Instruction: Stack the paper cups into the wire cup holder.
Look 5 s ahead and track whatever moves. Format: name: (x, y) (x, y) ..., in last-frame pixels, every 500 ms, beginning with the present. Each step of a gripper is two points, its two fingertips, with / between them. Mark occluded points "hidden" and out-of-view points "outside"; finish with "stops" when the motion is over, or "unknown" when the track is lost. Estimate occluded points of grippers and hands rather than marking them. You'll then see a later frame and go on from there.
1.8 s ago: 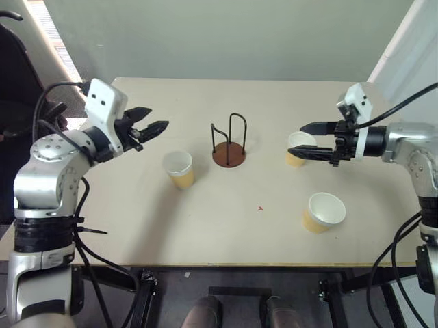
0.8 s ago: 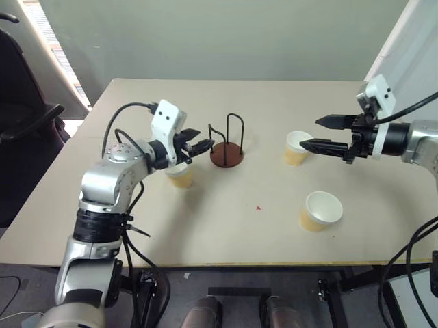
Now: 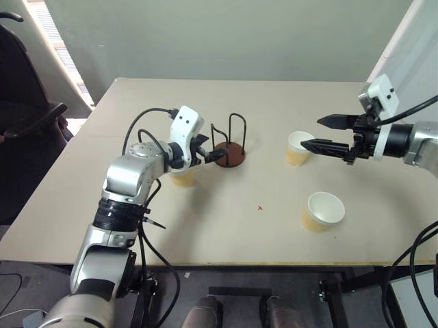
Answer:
wire cup holder with round wooden base: (229, 143) (229, 143) (233, 147) (239, 167) (245, 183) stops
left gripper: (209, 138)/(228, 150) (220, 140)/(239, 153) (240, 142)/(251, 149) (251, 162)/(255, 165) (254, 180)/(257, 190) (255, 184)/(257, 208) (251, 178)/(253, 208) (245, 168)/(248, 197) (228, 154)/(233, 184) (208, 140)/(215, 170) (194, 132)/(203, 162)
right gripper: (317, 122)/(300, 143) (318, 125)/(301, 146) (318, 129)/(303, 152) (324, 134)/(311, 159) (329, 135)/(317, 162) (330, 135)/(318, 162) (330, 136)/(318, 163) (325, 136)/(314, 164) (313, 134)/(304, 162) (302, 132)/(295, 160) (300, 141)/(295, 160)

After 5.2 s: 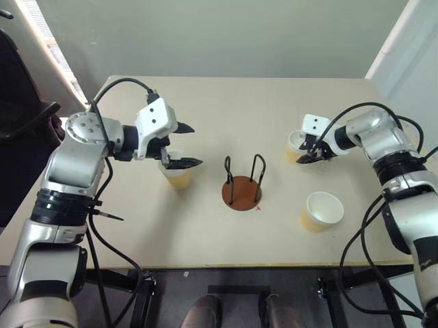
yellow and white paper cup: (300, 148) (301, 136) (267, 138) (251, 152) (244, 178) (244, 178) (244, 178) (245, 178) (246, 178) (247, 178) (249, 179)
yellow and white paper cup: (179, 169) (179, 169) (179, 169) (179, 169) (179, 169) (179, 169) (179, 169) (199, 156) (224, 139) (250, 132) (257, 141)
left gripper: (195, 131)/(203, 162) (194, 134)/(201, 165) (199, 137)/(205, 168) (202, 139)/(207, 169) (203, 138)/(209, 169) (179, 149)/(183, 180) (174, 153)/(178, 182) (194, 146)/(199, 170) (219, 136)/(225, 154) (244, 134)/(250, 146) (252, 144)/(257, 156)
right gripper: (299, 148)/(296, 161) (302, 136)/(298, 143) (271, 140)/(267, 150) (253, 147)/(254, 162) (239, 152)/(249, 180) (253, 124)/(255, 162) (263, 124)/(261, 159) (277, 129)/(274, 163) (293, 134)/(289, 169) (313, 131)/(308, 167) (330, 111)/(322, 153)

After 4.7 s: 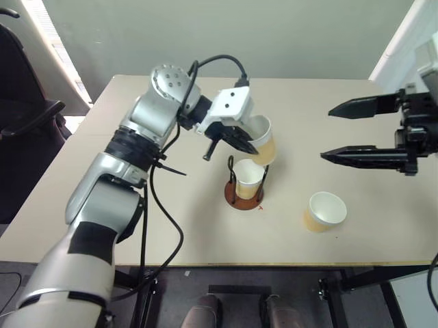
yellow and white paper cup: (259, 139) (256, 142) (253, 148) (254, 168) (255, 177) (255, 177) (254, 177) (251, 177) stops
yellow and white paper cup: (324, 212) (328, 214) (331, 215) (331, 215) (331, 215) (331, 215) (331, 215) (319, 167) (272, 139) (252, 159) (249, 172)
left gripper: (254, 141)/(259, 154) (250, 145)/(255, 157) (247, 151)/(250, 163) (254, 161)/(250, 175) (261, 143)/(250, 170) (247, 132)/(239, 165) (224, 135)/(220, 167) (215, 138)/(212, 169) (210, 134)/(208, 166) (212, 132)/(210, 165) (214, 132)/(211, 165)
right gripper: (328, 113)/(320, 155) (331, 109)/(323, 152) (333, 106)/(325, 149) (332, 110)/(324, 153) (325, 154)/(317, 193) (320, 194)/(313, 227) (319, 214)/(313, 243) (321, 173)/(313, 183) (278, 144)/(270, 158) (254, 159)/(254, 173) (240, 146)/(249, 174)

